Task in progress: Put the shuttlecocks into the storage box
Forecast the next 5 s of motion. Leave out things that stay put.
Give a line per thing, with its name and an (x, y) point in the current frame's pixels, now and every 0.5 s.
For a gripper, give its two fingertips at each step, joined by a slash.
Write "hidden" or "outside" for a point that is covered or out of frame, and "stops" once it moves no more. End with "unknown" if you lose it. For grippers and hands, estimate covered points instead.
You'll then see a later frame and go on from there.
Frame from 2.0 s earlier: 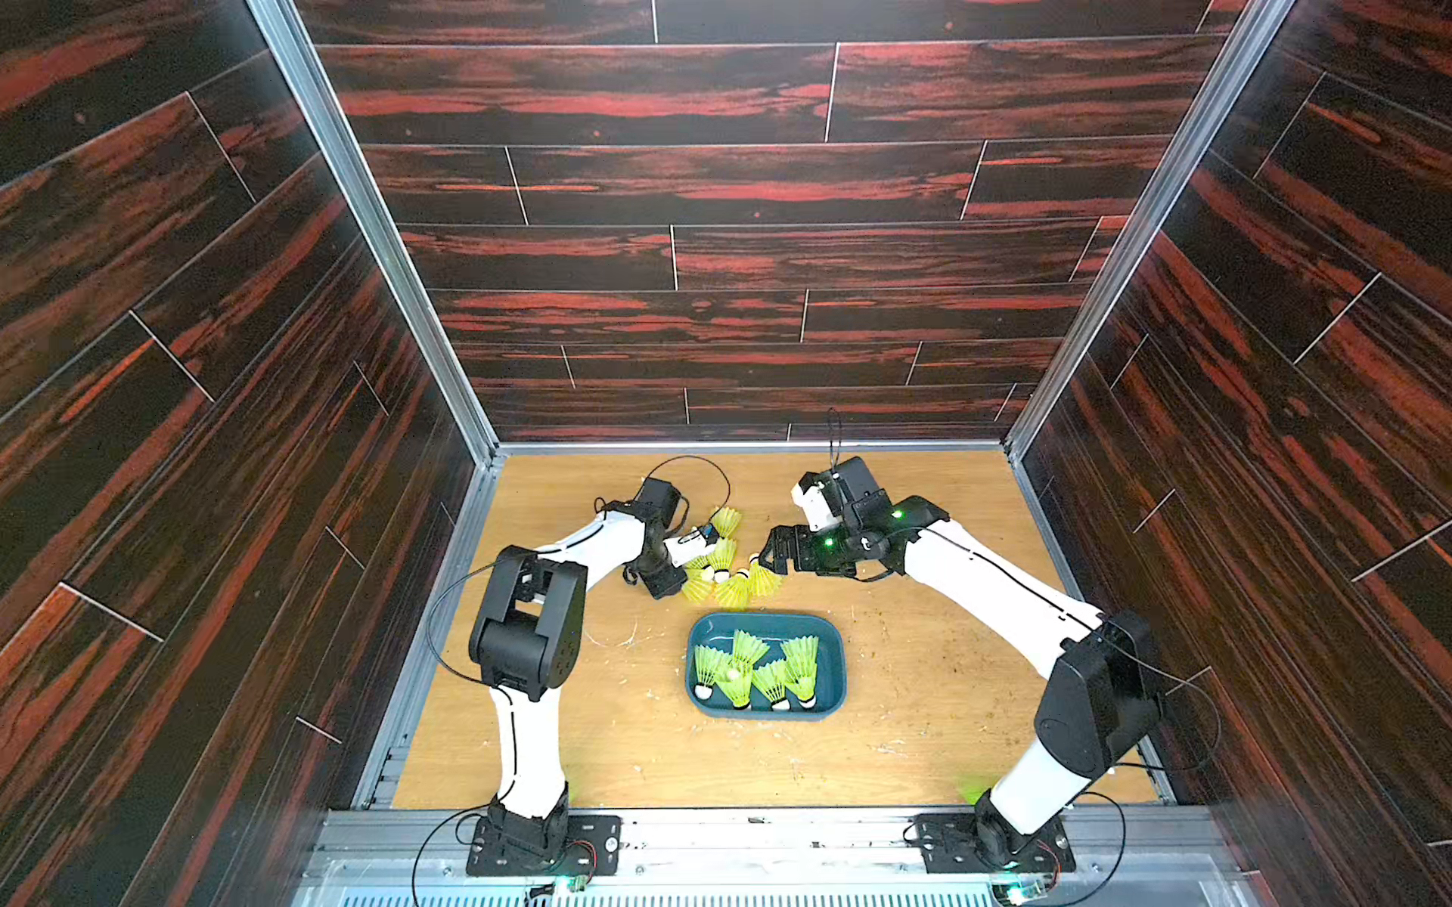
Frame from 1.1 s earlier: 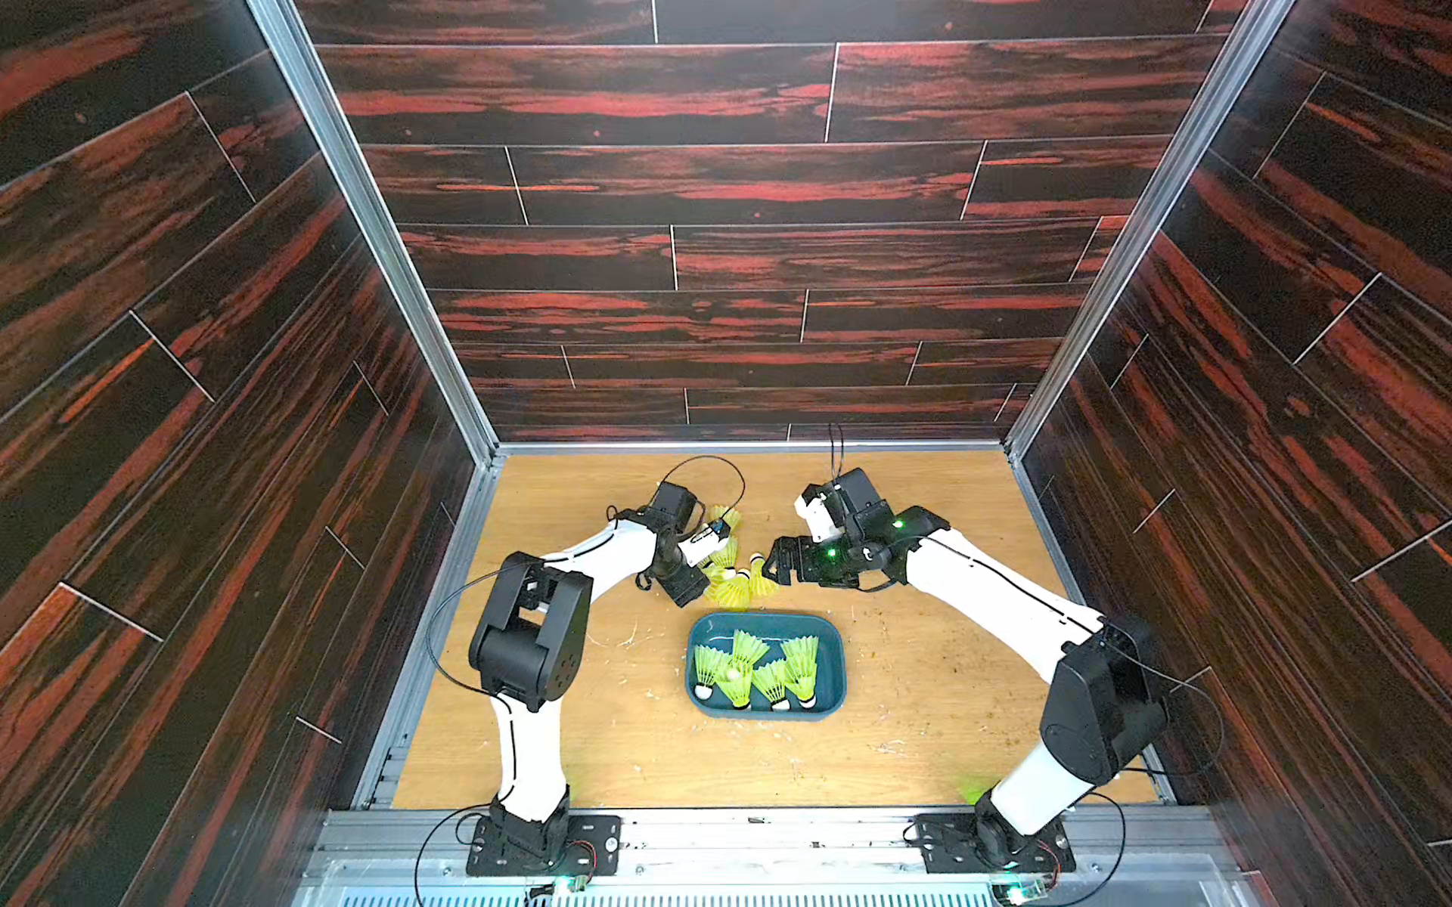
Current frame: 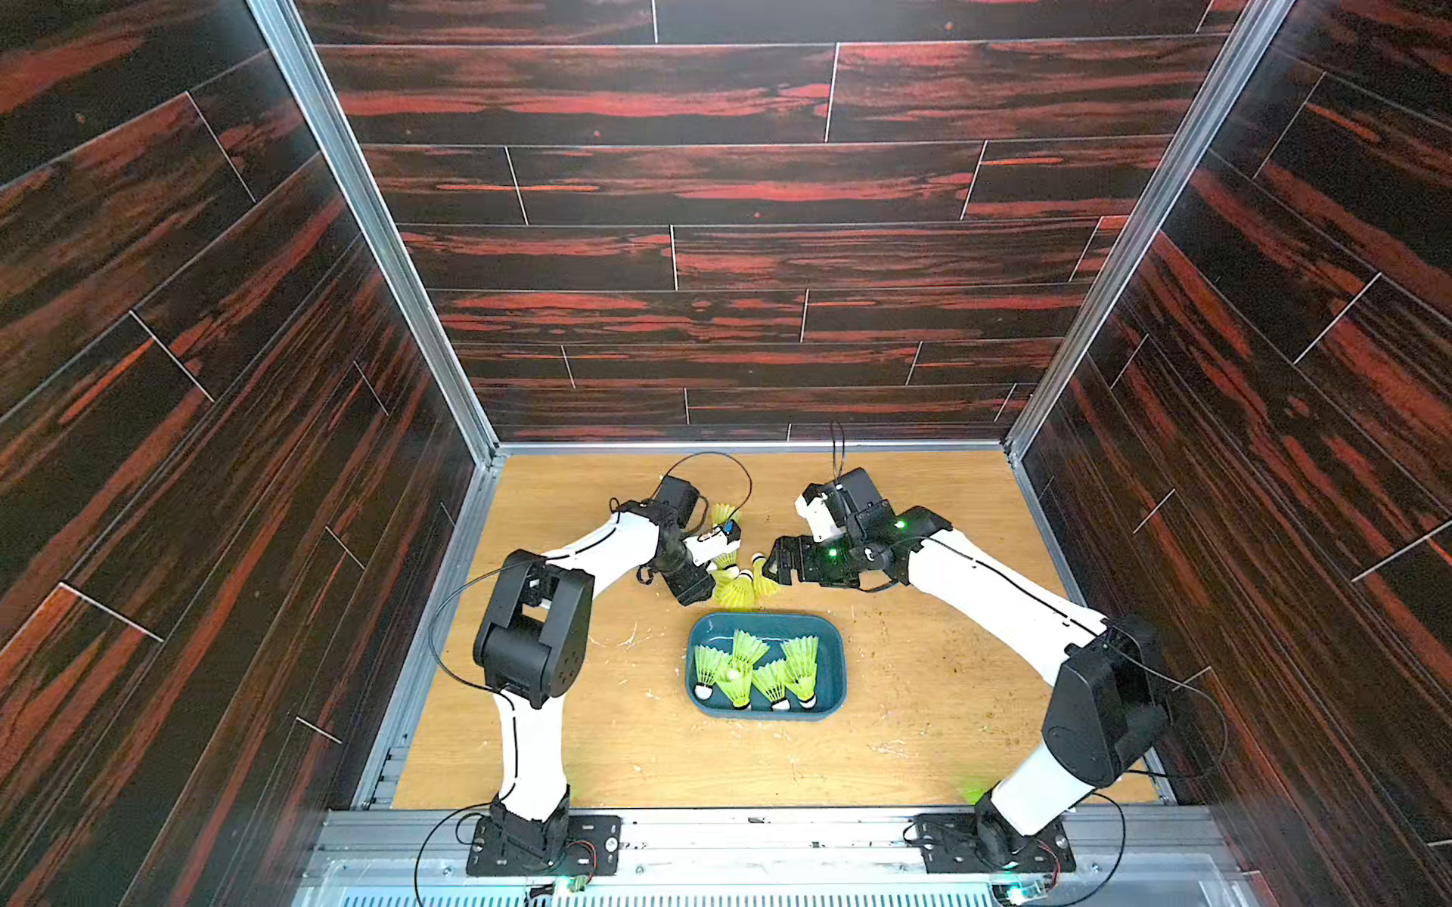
yellow shuttlecock: (724, 583) (728, 583) (728, 583) (729, 582) (719, 575) (696, 574) stops
yellow shuttlecock: (737, 590) (749, 589) (772, 587) (775, 587) (764, 590) stops
robot's left gripper: (692, 571)/(708, 597) (703, 570)/(715, 594) (703, 584)/(711, 597) (703, 590)/(711, 601) (703, 589)/(712, 598) (689, 566)/(703, 569) (694, 632)/(707, 625) (700, 686)/(713, 677) (696, 698)/(709, 688) stops
robot's right gripper: (764, 571)/(810, 574) (766, 572)/(812, 575) (767, 571)/(812, 575) (767, 568)/(808, 580) (765, 569)/(804, 582) (769, 560)/(808, 571) (773, 581)/(812, 590) (767, 611)/(805, 617) (763, 663)/(798, 659) (759, 682)/(793, 671) (759, 681)/(794, 670)

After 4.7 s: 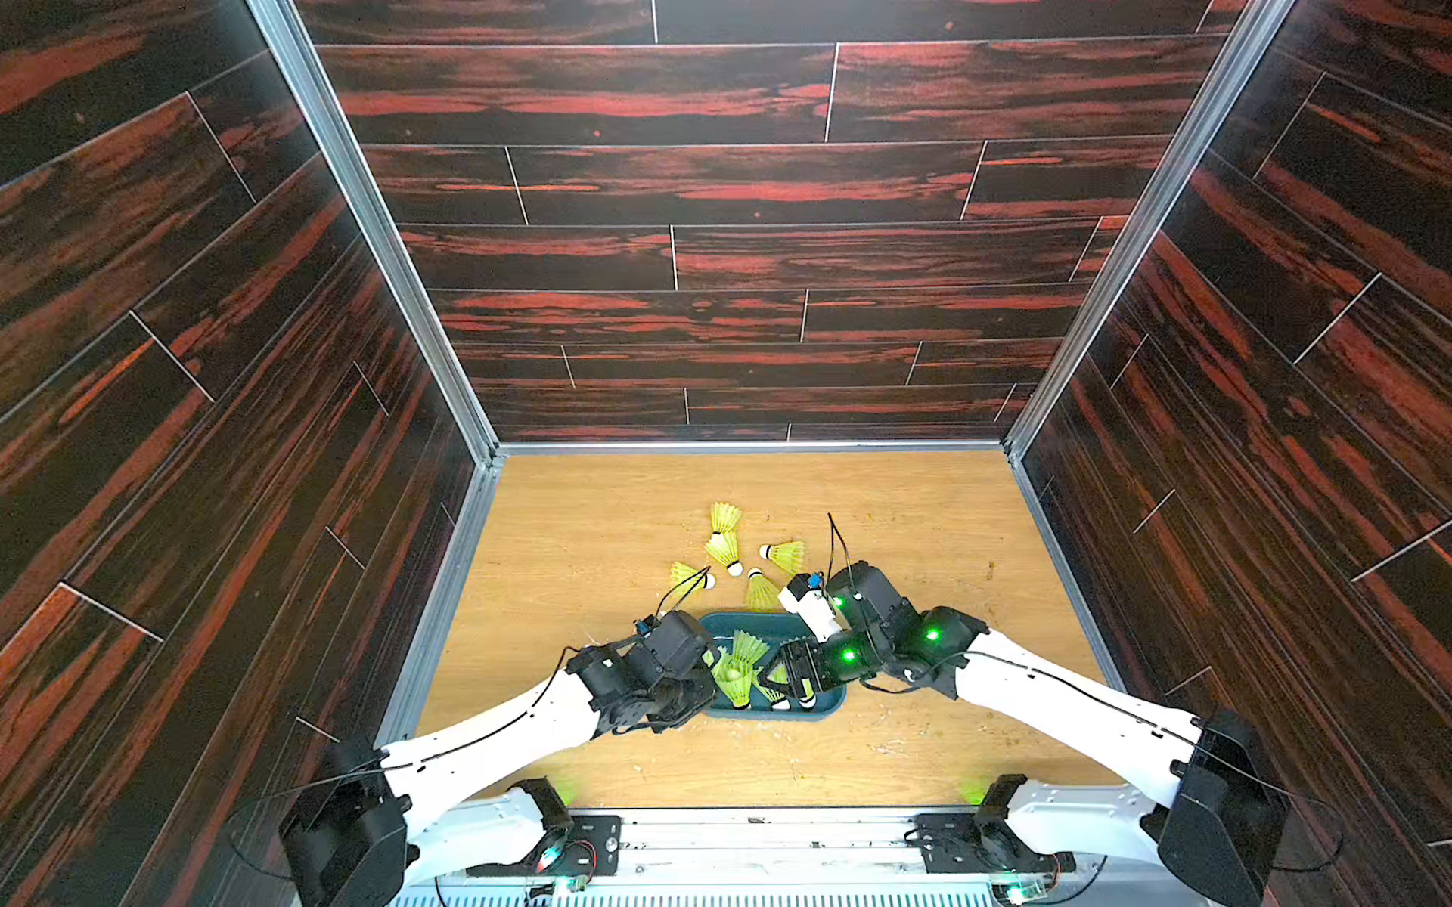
robot's left gripper: (700, 701)/(714, 691) (704, 698)/(718, 688) (698, 702)/(714, 690) (694, 705)/(719, 688) (694, 698)/(709, 688) (698, 674)/(713, 664) (698, 672)/(713, 665) (689, 674)/(705, 668) (694, 673)/(710, 667) (691, 677)/(707, 672) (680, 678)/(697, 674)
robot's right gripper: (759, 681)/(793, 670) (759, 680)/(794, 670) (759, 680)/(794, 669) (760, 680)/(795, 669) (764, 682)/(796, 672) (750, 685)/(775, 674) (741, 677)/(767, 671) (737, 677)/(758, 672) (741, 667)/(759, 663) stops

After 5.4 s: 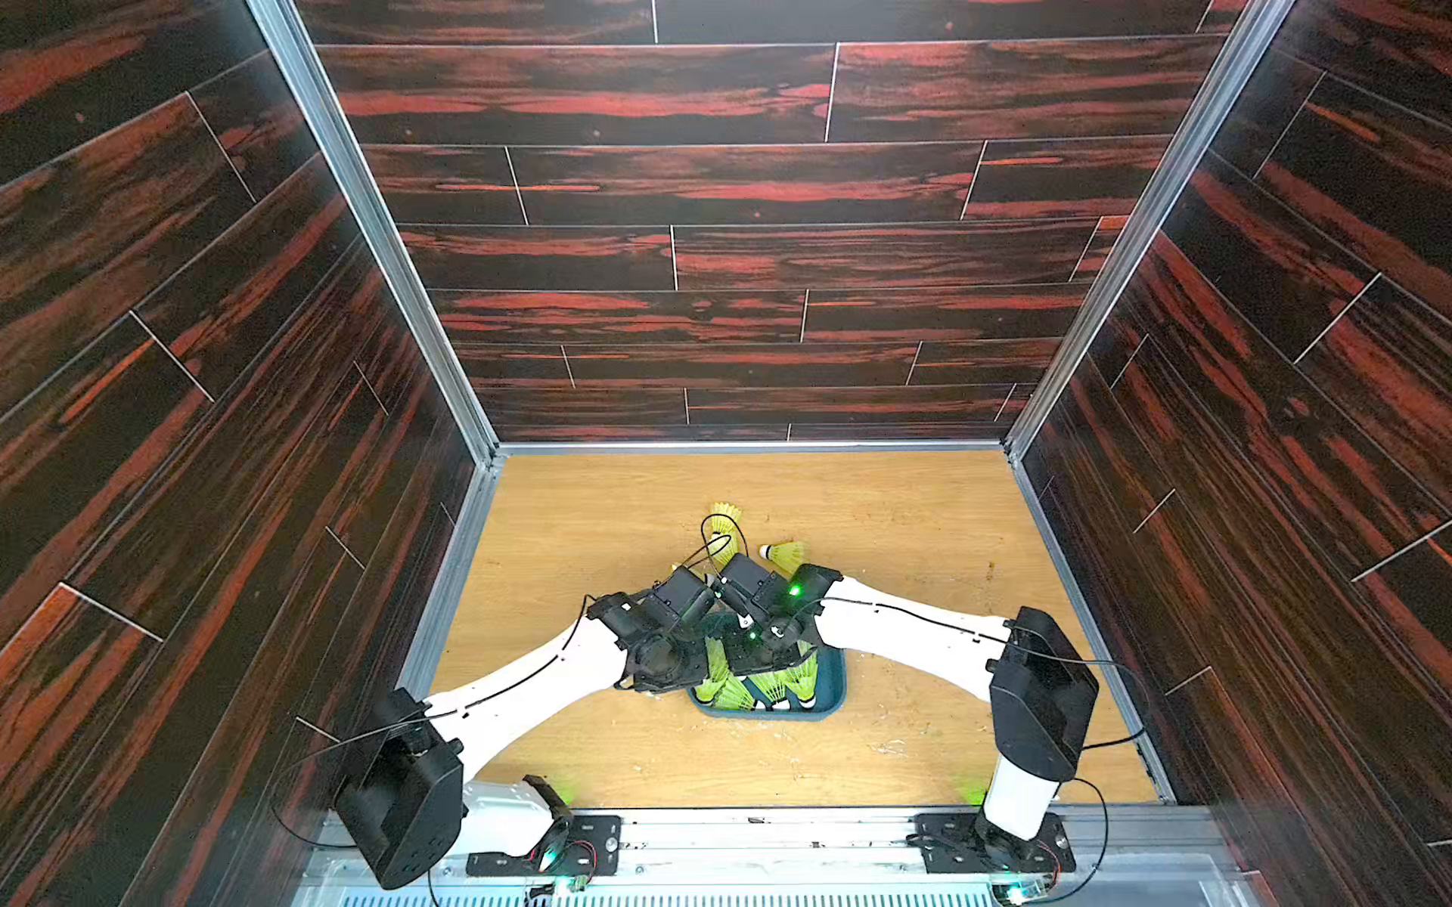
robot's right gripper: (730, 667)/(751, 664) (742, 678)/(759, 671) (736, 696)/(754, 677) (724, 707)/(744, 682) (720, 704)/(730, 690) (725, 697)/(730, 691) (732, 698)/(736, 693) (745, 699)/(749, 695) (753, 685)/(757, 682) stops

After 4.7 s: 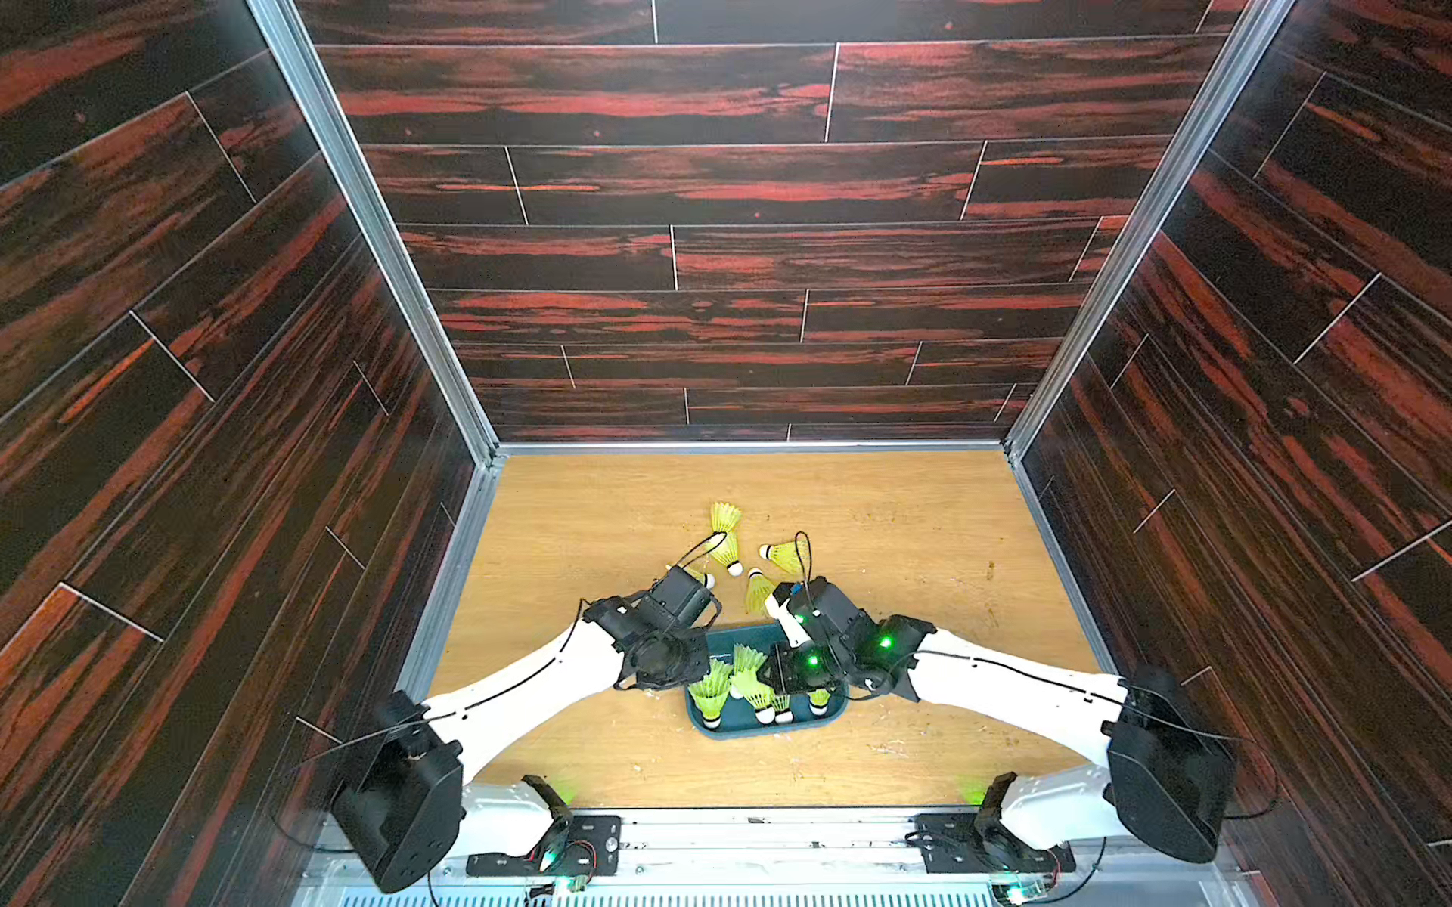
yellow shuttlecock: (692, 580) (692, 580) (692, 580) (692, 580) (692, 580) (692, 580) (692, 580) (690, 580) (687, 576) (687, 562) (724, 567)
robot's left gripper: (685, 672)/(699, 669) (687, 668)/(700, 664) (685, 668)/(698, 664) (665, 641)/(697, 627) (648, 609)/(667, 584) (654, 616)/(667, 589) (654, 619)/(666, 592) (647, 616)/(659, 588) (644, 620)/(658, 593) (640, 619)/(658, 595) (643, 624)/(666, 606)
robot's right gripper: (757, 678)/(762, 677) (750, 681)/(767, 681) (750, 680)/(774, 680) (760, 619)/(796, 616) (759, 581)/(792, 567) (719, 596)/(737, 569) (700, 589)/(712, 561) (702, 595)/(713, 569) (697, 583)/(703, 570) (695, 575)/(703, 564) (728, 587)/(739, 579)

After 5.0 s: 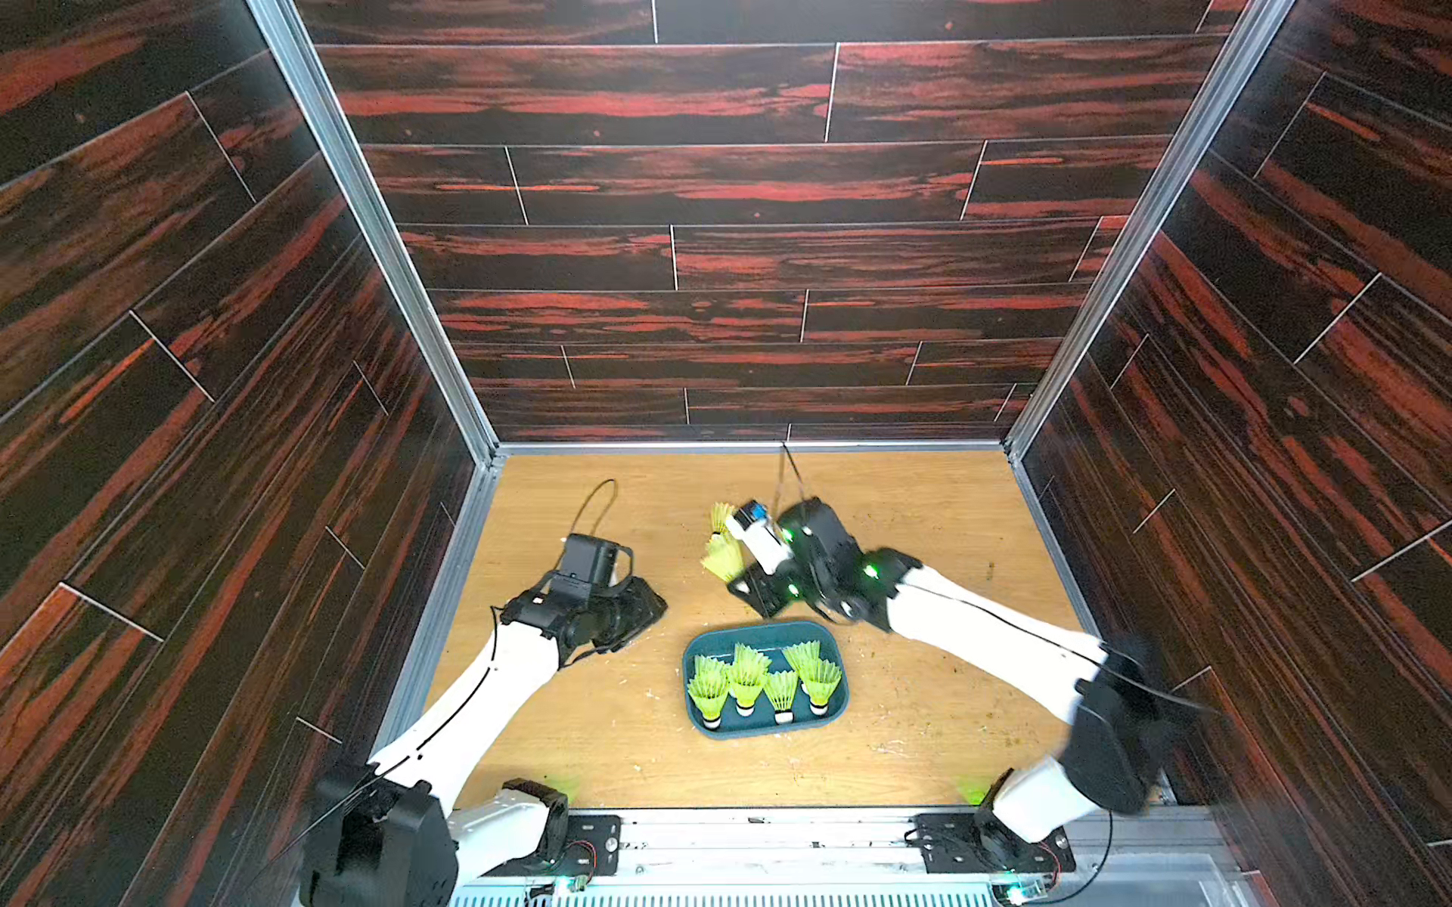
yellow shuttlecock: (724, 567) (734, 603) (744, 639) (740, 647) (739, 657) (744, 677) stops
robot's left gripper: (643, 624)/(666, 606) (669, 643)/(695, 635) (675, 671)/(701, 668) (690, 682)/(716, 682) (692, 682)/(717, 681) (695, 678)/(720, 676) (693, 677)/(720, 674) (680, 628)/(707, 614) (674, 609)/(697, 591) (686, 599)/(707, 581) (685, 597)/(706, 578)
robot's right gripper: (728, 587)/(739, 579) (756, 664)/(768, 658) (744, 668)/(757, 665) (739, 669)/(752, 666) (733, 674)/(753, 669) (735, 666)/(759, 661) (747, 650)/(775, 644) (775, 581)/(807, 573) (750, 573)/(777, 565) (714, 563)/(745, 550) (719, 570)/(746, 558)

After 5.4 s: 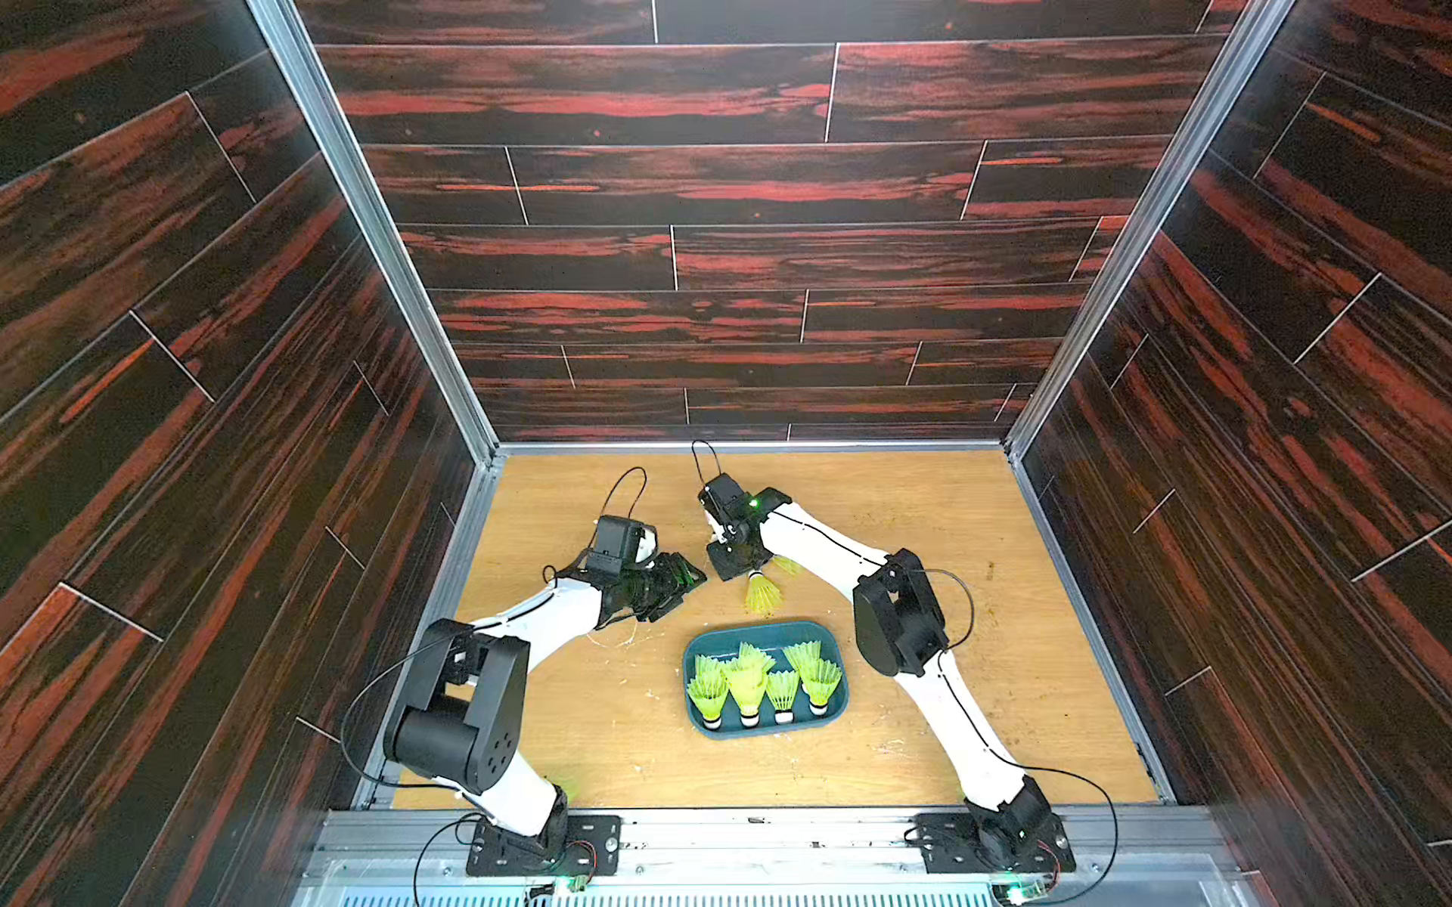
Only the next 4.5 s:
yellow shuttlecock: hidden hidden (733, 540) (755, 582) (762, 647) (765, 673) (764, 673) stops
robot's left gripper: (682, 597)/(704, 577) (679, 600)/(702, 579) (672, 605)/(698, 582) (686, 627)/(718, 612) (684, 671)/(721, 667) (692, 699)/(733, 707) (708, 695)/(746, 705) stops
robot's right gripper: (723, 570)/(743, 561) (728, 564)/(740, 559) (735, 552)/(749, 548) (761, 614)/(775, 610) (770, 696)/(786, 693) (775, 704)/(791, 702) (774, 706)/(790, 703) (774, 709)/(795, 706) (777, 712)/(806, 707) (768, 690)/(818, 683)

